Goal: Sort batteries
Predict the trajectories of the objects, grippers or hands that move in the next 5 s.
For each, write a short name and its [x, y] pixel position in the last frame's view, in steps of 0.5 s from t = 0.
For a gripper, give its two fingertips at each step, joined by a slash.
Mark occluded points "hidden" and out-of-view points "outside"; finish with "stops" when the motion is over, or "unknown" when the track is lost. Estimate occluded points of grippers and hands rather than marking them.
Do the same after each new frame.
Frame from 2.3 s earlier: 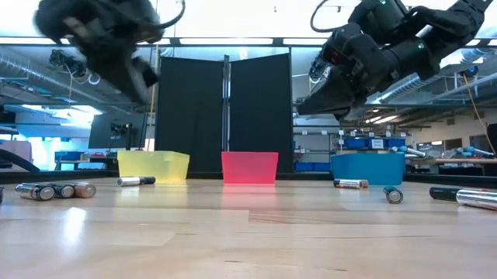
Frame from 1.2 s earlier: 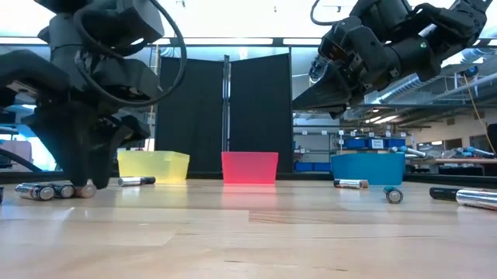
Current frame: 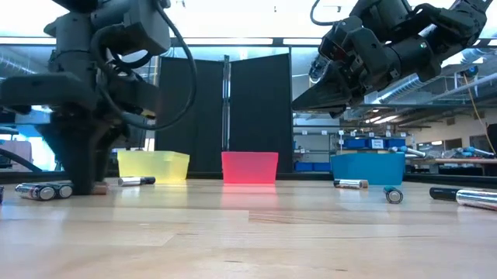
copper and black battery: [86, 188] [86, 188] [88, 177] [163, 129] hidden hidden hidden hidden hidden hidden hidden
robot's left gripper: [89, 191]/[78, 190] [89, 191]/[79, 192] [101, 179]/[99, 180] [159, 132]/[160, 132] [158, 151]/[159, 151] [155, 177]/[156, 177] [156, 177]/[160, 178] [164, 152]/[168, 153] [195, 107]/[195, 107] [200, 92]/[201, 92] [200, 93]/[201, 92]
robot's right gripper: [294, 106]/[294, 107] [294, 106]/[294, 107] [295, 107]/[294, 108] [297, 113]/[297, 113] [297, 113]/[297, 113] [297, 113]/[297, 113] [297, 114]/[297, 114] [299, 116]/[298, 118] [328, 147]/[328, 148] [352, 165]/[358, 166] [354, 184]/[361, 183]

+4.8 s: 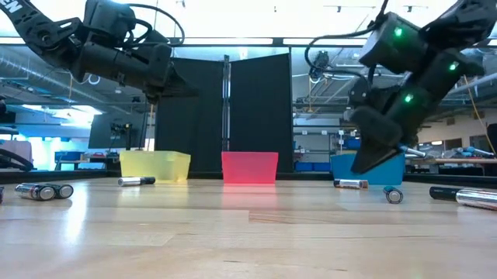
silver and black battery: [348, 184] [341, 181] [335, 179] [267, 119] [249, 150] hidden hidden hidden hidden hidden [245, 179]
robot's left gripper: [200, 92]/[201, 92] [200, 94]/[201, 93] [199, 96]/[200, 96] [203, 87]/[203, 86] [202, 87]/[203, 87] [202, 90]/[202, 89] [202, 90]/[202, 90] [202, 91]/[202, 90] [196, 108]/[196, 108] [194, 104]/[194, 103] [131, 123]/[130, 122]
robot's right gripper: [354, 174]/[360, 174] [351, 191]/[357, 189] [338, 178]/[340, 179] [264, 110]/[266, 111] [252, 150]/[254, 150] [252, 171]/[253, 171] [251, 172]/[254, 173] [243, 141]/[245, 141] [253, 133]/[253, 133] [311, 125]/[311, 125] [321, 130]/[321, 130]

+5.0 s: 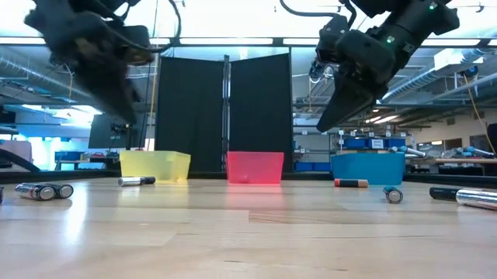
red-tipped battery: [0, 195] [0, 195] [0, 195] [0, 195] [4, 181] [86, 137] [225, 93] [246, 50] [266, 36] [279, 32] [285, 28]
robot's left gripper: [131, 123]/[130, 122] outside outside outside outside [78, 148]/[76, 146] [223, 97]/[223, 93] [246, 60]/[245, 57] [267, 47]/[266, 44] [277, 42]/[276, 38] [275, 68]/[276, 60]
robot's right gripper: [321, 130]/[321, 130] [319, 131]/[319, 131] [318, 132]/[318, 132] [318, 132]/[318, 132] [318, 132]/[318, 132] [322, 135]/[322, 136] [297, 106]/[297, 106] [269, 31]/[270, 43] [266, 14]/[269, 30] [267, 21]/[268, 26] [277, 21]/[278, 25]

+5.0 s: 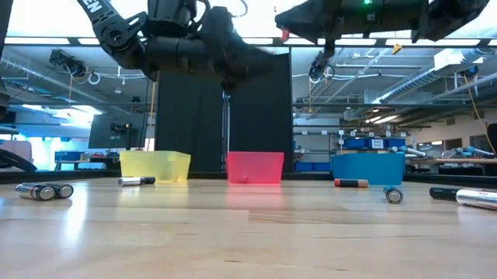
red-tipped battery: [285, 28] [342, 91] [353, 118] hidden hidden hidden hidden hidden hidden hidden hidden
robot's left gripper: [275, 68]/[276, 60] [266, 93]/[269, 89] [255, 94]/[255, 90] [254, 96]/[255, 92] [255, 97]/[255, 92] [255, 96]/[255, 92] [255, 96]/[255, 92] [255, 97]/[255, 93] [253, 104]/[253, 101] stops
robot's right gripper: [277, 21]/[278, 25] [333, 92]/[336, 93] [349, 143]/[352, 143] [358, 174]/[361, 174] [359, 179]/[366, 178] [355, 144]/[366, 144] [352, 99]/[353, 102] [413, 140]/[391, 144] [407, 174]/[373, 172] [406, 200]/[375, 195] [401, 205]/[383, 202]

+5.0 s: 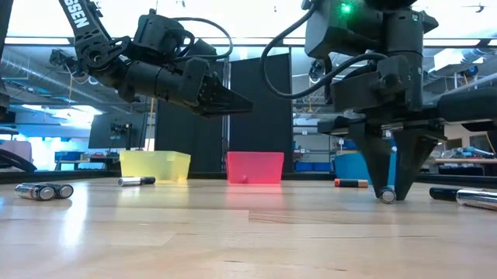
silver and black battery: [388, 195] [394, 197] [397, 196] [400, 196] [373, 179] [326, 153] [280, 126] [260, 141] hidden hidden hidden
robot's left gripper: [252, 108]/[252, 105] [252, 108]/[252, 105] [252, 108]/[252, 105] [251, 112]/[251, 109] [252, 109]/[252, 105] [231, 85]/[230, 79] [208, 92]/[208, 86] [209, 91]/[209, 85] [209, 95]/[209, 90] stops
robot's right gripper: [401, 205]/[383, 202] [397, 197]/[379, 194] [407, 175]/[404, 181] [391, 197]/[396, 199] [392, 203]/[392, 203] [328, 161]/[328, 161] [266, 119]/[266, 118] [255, 144]/[255, 143] [246, 162]/[245, 161] [246, 163]/[246, 162] [248, 164]/[249, 164]

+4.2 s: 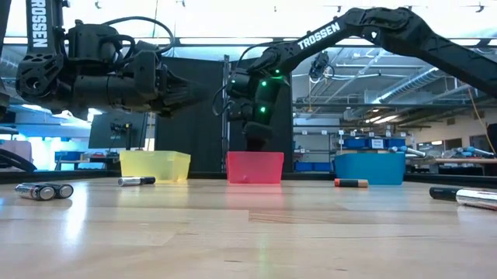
robot's left gripper: [209, 96]/[209, 90] [209, 96]/[209, 91] [209, 96]/[209, 91] [209, 96]/[209, 91] [209, 97]/[209, 92] [209, 97]/[209, 91] [209, 96]/[209, 90] [209, 105]/[209, 99] [207, 117]/[207, 111] [177, 140]/[177, 140] [152, 162]/[157, 161]
robot's right gripper: [246, 162]/[246, 161] [246, 163]/[246, 162] [250, 165]/[252, 164] [253, 165]/[255, 165] [253, 174]/[256, 174] [254, 174]/[260, 173] [245, 130]/[245, 130] [255, 122]/[255, 122] [276, 106]/[276, 106] [279, 103]/[279, 103] [277, 102]/[277, 102]

